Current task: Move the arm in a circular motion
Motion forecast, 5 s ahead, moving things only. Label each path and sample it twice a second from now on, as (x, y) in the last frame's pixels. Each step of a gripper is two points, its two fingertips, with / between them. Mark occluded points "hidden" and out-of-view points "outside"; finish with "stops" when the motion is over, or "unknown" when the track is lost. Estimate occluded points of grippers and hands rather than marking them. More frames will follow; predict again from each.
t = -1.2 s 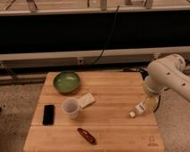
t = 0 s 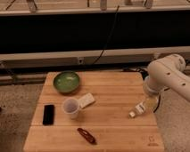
robot's right gripper: (146, 109)/(140, 88) (141, 107)/(135, 86) (139, 106)/(134, 86) (136, 104)/(131, 84) (134, 101)/(129, 81) (130, 99)/(125, 80) (129, 97)/(123, 79) (126, 96)/(120, 78) (123, 94)/(116, 76) (122, 94)/(114, 77) (117, 95)/(109, 78)

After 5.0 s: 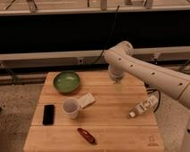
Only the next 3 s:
robot's right gripper: (117, 95)/(109, 78) (117, 96)/(109, 81) (118, 99)/(109, 82) (121, 101)/(111, 84) (125, 103)/(114, 86) (129, 102)/(118, 86) (130, 103)/(118, 86)

